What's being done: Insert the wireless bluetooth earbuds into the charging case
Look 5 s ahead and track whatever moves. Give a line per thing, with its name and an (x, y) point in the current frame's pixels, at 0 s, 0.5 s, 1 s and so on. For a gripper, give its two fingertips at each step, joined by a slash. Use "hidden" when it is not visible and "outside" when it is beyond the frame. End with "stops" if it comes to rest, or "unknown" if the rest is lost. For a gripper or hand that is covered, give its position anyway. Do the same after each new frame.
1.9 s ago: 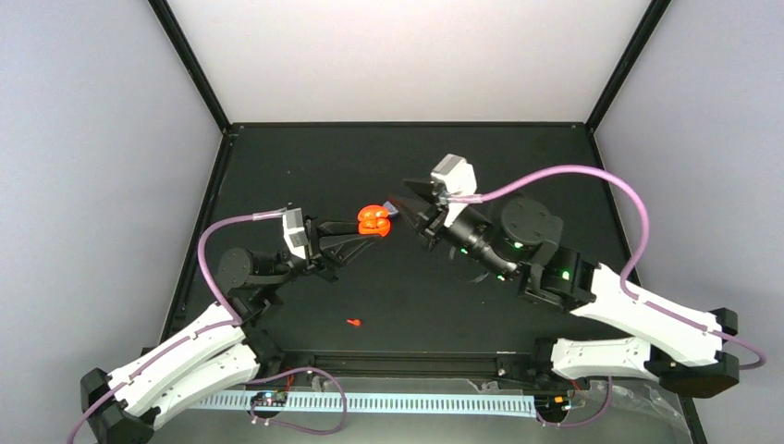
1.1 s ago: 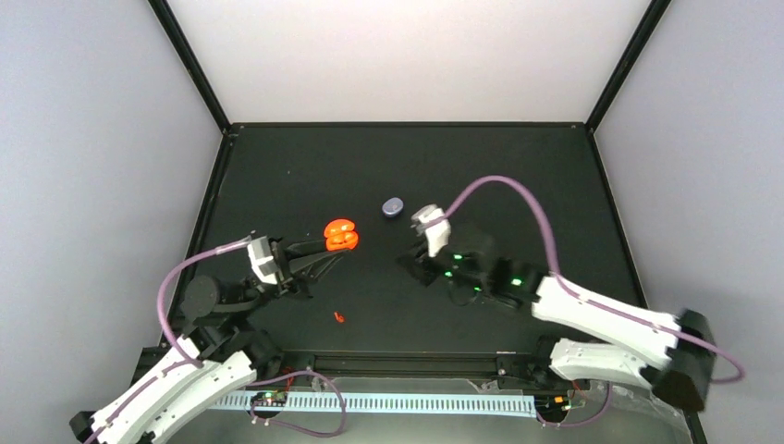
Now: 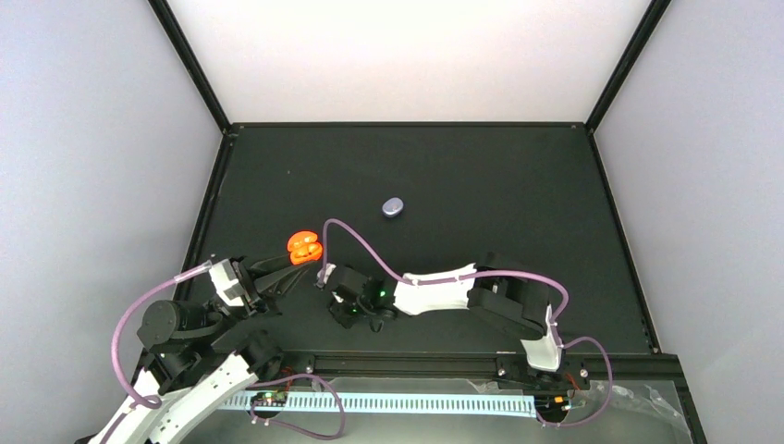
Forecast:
right gripper: (339, 324)/(330, 309) (371, 309)/(359, 293) (389, 305)/(378, 289) (390, 305)/(380, 288) (384, 297)/(376, 279) (379, 288)/(372, 270) (377, 278)/(370, 259) (379, 285)/(372, 265) (386, 291)/(379, 271) (385, 286)/(375, 266) (384, 286)/(372, 267)

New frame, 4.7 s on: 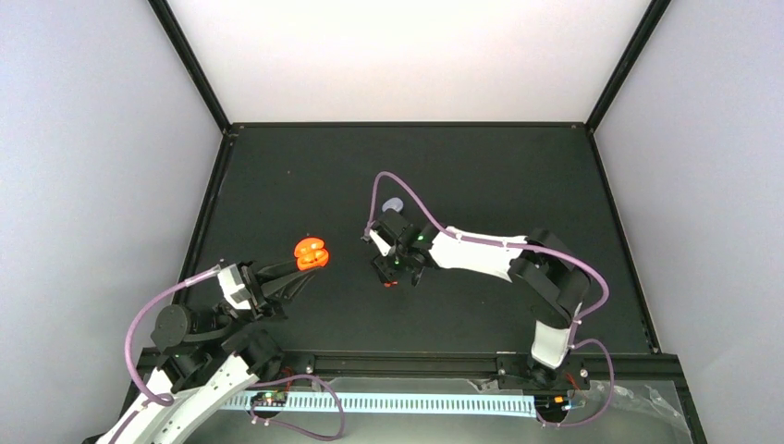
orange charging case: (311, 254) (310, 254) (308, 255) (307, 255) (311, 253) (335, 239) (367, 224) stops
orange earbud: (391, 283) hidden hidden (397, 286) hidden hidden (428, 203) (386, 215) (359, 223) (354, 224) (352, 221)
left gripper: (307, 261)/(318, 270) (306, 262)/(317, 270) (304, 262)/(315, 271) (304, 262)/(315, 271) (307, 260)/(318, 269) (332, 246)/(343, 255) (363, 229)/(374, 240) stops
right gripper: (385, 283)/(374, 264) (384, 288)/(371, 270) (382, 292)/(368, 276) (384, 292)/(369, 276) (395, 275)/(384, 261) (414, 222)/(417, 217) (424, 207)/(428, 198) (382, 220)/(386, 210) (355, 229)/(359, 218) (350, 230)/(353, 219) (349, 227)/(352, 216)

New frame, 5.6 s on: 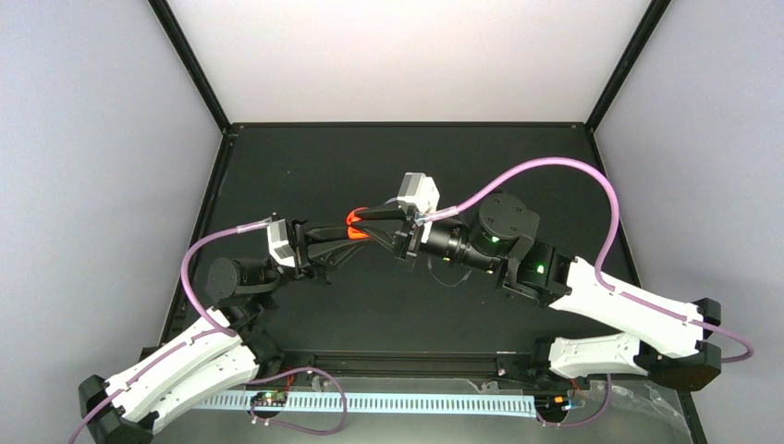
right gripper: (352, 224)/(355, 213) (354, 226)/(358, 215) (356, 228)/(360, 217) (360, 227)/(365, 216) (361, 229)/(365, 218) (359, 229)/(362, 217) (356, 231)/(360, 219) (356, 231)/(361, 219) (360, 229)/(364, 217) (361, 231)/(367, 217) (363, 234)/(371, 213)

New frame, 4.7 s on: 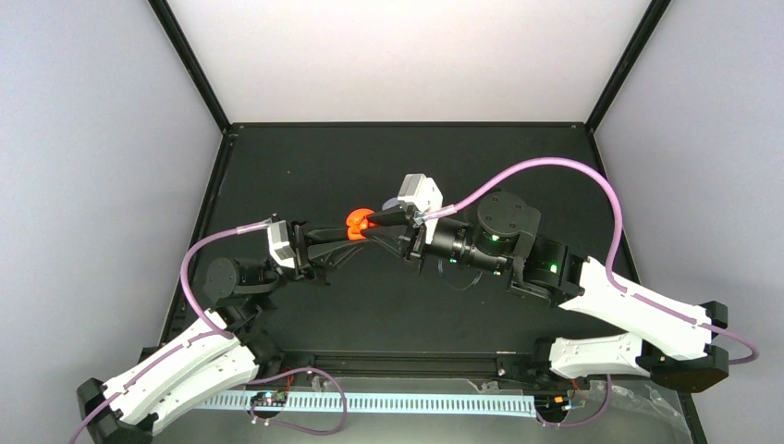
right gripper: (361, 232)/(368, 217) (365, 235)/(375, 210) (373, 223)/(390, 191) (370, 223)/(387, 193) (365, 224)/(382, 193) (364, 225)/(382, 193) (375, 233)/(397, 193) (366, 243)/(390, 197) (362, 244)/(385, 197) (357, 243)/(380, 197) (353, 243)/(376, 197)

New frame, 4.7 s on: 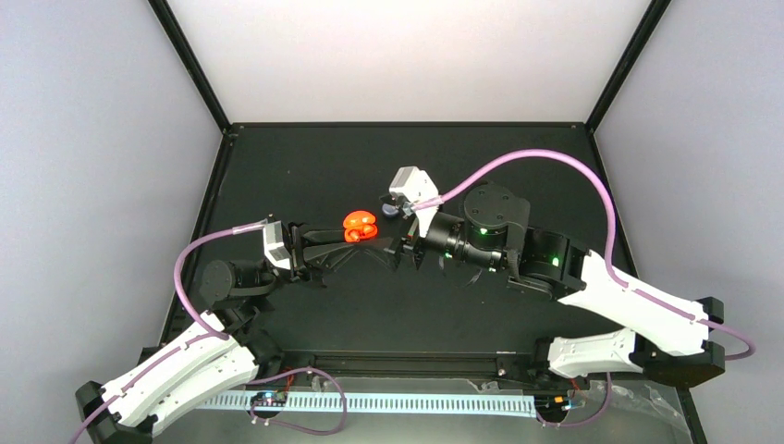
orange charging case: (360, 227) (360, 226) (361, 227) (361, 229) (361, 231) (362, 231) (362, 235) (361, 245) (371, 252) (387, 239) (402, 226)
orange earbud: (369, 229) (369, 229) (369, 231) (370, 233) (370, 234) (370, 234) (368, 238) (369, 249) (376, 258) hidden hidden
left gripper: (356, 232)/(366, 244) (356, 232)/(366, 243) (357, 233)/(367, 244) (358, 235)/(368, 247) (358, 235)/(368, 248) (358, 236)/(368, 248) (358, 239)/(368, 252) (358, 247)/(366, 262) (368, 253)/(374, 269) (386, 240)/(387, 253) (404, 227)/(400, 236)
right gripper: (355, 243)/(379, 197) (352, 243)/(374, 197) (349, 244)/(371, 195) (353, 247)/(376, 197) (357, 246)/(382, 198) (356, 244)/(380, 196) (362, 232)/(388, 187) (379, 208)/(411, 168) (369, 229)/(394, 190) (395, 228)/(416, 203) (420, 226)/(437, 217)

